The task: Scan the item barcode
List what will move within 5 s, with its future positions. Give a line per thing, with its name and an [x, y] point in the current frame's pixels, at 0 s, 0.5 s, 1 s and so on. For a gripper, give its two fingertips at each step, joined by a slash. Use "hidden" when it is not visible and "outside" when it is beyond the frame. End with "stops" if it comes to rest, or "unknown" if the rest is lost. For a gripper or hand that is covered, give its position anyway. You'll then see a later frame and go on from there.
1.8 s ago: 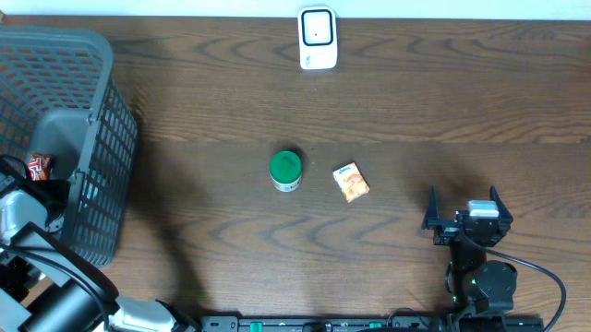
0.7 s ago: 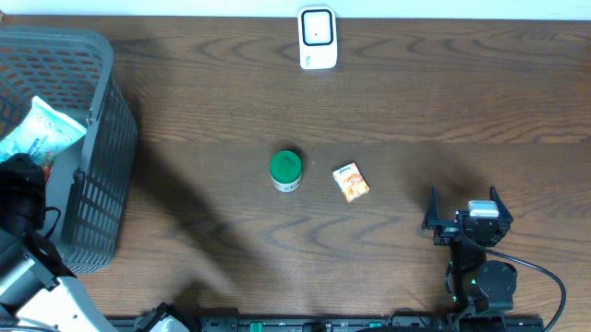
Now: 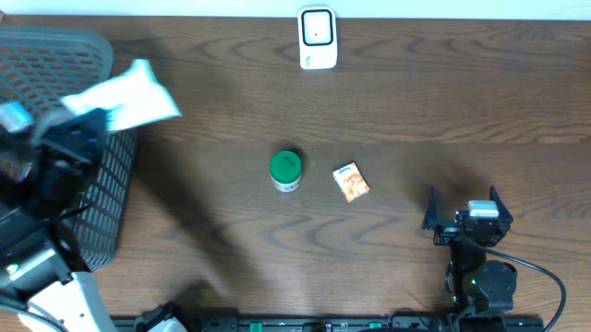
teal wipes packet: [125, 98] [157, 107] [190, 117] [216, 128] [216, 148] [215, 168] hidden [215, 172] stops
robot's left gripper: [107, 113]/[107, 111] [222, 118]/[225, 118] [226, 120]/[229, 119] [217, 126]/[219, 126] [218, 132]/[220, 131] [206, 141]/[229, 140] [176, 138]/[219, 124] outside/[36, 99] outside outside/[20, 134] [17, 188]/[50, 157]

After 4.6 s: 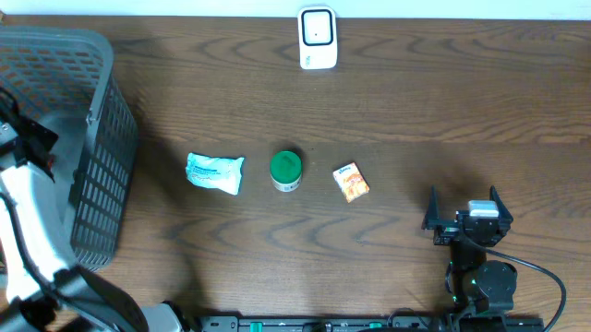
red candy bar: [31, 194] hidden hidden hidden hidden [2, 95] [61, 77] [186, 92] [329, 137] [392, 174] [394, 196]
robot's left gripper: outside/[26, 139] [19, 188]/[54, 160] [14, 198]/[48, 172] [26, 186]/[45, 171] [36, 183]/[38, 182] [8, 135]/[9, 133] [59, 80]/[61, 79] [240, 84]/[241, 84] [373, 133]/[374, 133] [404, 174]/[405, 174] [403, 199]/[404, 199]

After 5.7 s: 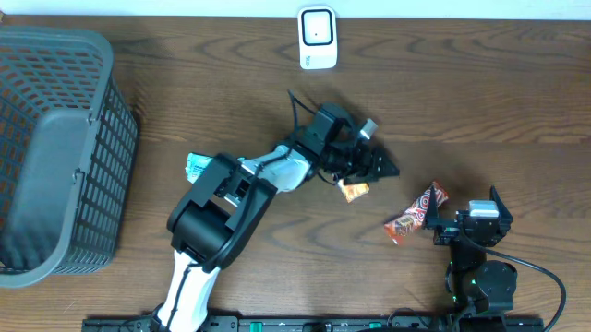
robot's left gripper: [381, 176]/[400, 170] [358, 145]/[387, 144] [249, 45]/[303, 49] [100, 32]/[175, 28] [14, 72]/[97, 60] outside/[63, 115] outside outside outside outside outside
robot's right gripper: [435, 187]/[488, 187] [435, 186]/[488, 187] [435, 187]/[488, 187] [435, 186]/[488, 187] [435, 186]/[488, 187] [435, 186]/[488, 187] [435, 187]/[488, 187] [435, 186]/[488, 187] [435, 186]/[488, 187] [435, 186]/[488, 187] [426, 182]/[474, 177]

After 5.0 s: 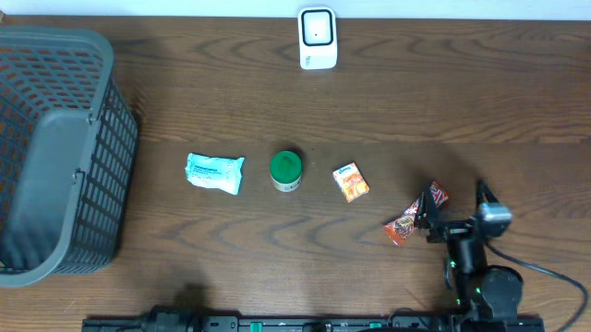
robot's right gripper: [426, 182]/[474, 177] [431, 162]/[474, 152] [323, 95]/[375, 84] [284, 135]/[329, 128] [271, 148]/[316, 147] [266, 163]/[310, 160] [266, 185]/[307, 179] [273, 183]/[301, 180] [277, 183]/[305, 179] [277, 179]/[307, 174] [265, 190]/[295, 186]

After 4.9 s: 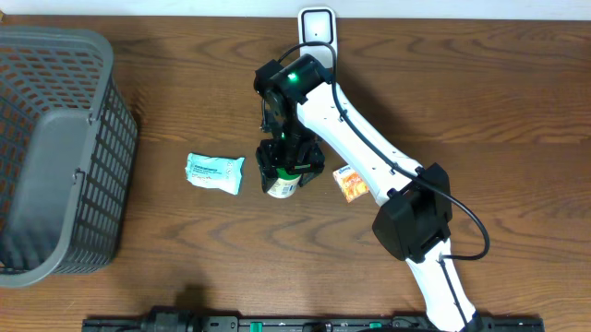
white jar with green lid: [285, 176] [278, 178] [267, 181] [259, 179] [257, 168] [277, 125] hidden hidden hidden hidden hidden
robot's right gripper: [267, 189]/[296, 185] [261, 190]/[290, 188] [243, 191]/[272, 195] [235, 183]/[265, 198] [234, 174]/[263, 188] [259, 125]/[287, 130] [278, 48]/[308, 50] outside outside outside [308, 23]/[335, 23]

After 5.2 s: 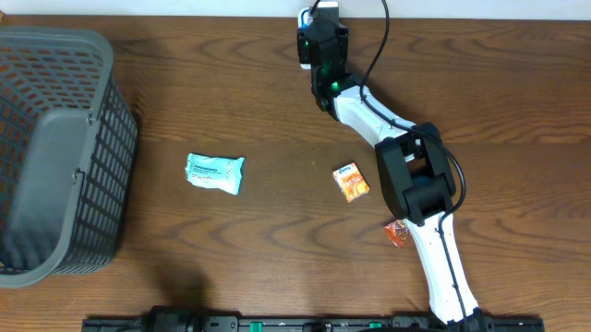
white jar with green lid: hidden hidden hidden [571, 157] [567, 163] [565, 168] stops
robot's right gripper: [308, 23]/[334, 22] outside [534, 27]/[575, 27] [568, 126]/outside [536, 165]/[574, 186] [580, 115]/outside [532, 26]/[532, 26] [383, 106]/[401, 108] [364, 145]/[385, 147] [335, 170]/[375, 167] [330, 164]/[367, 186]

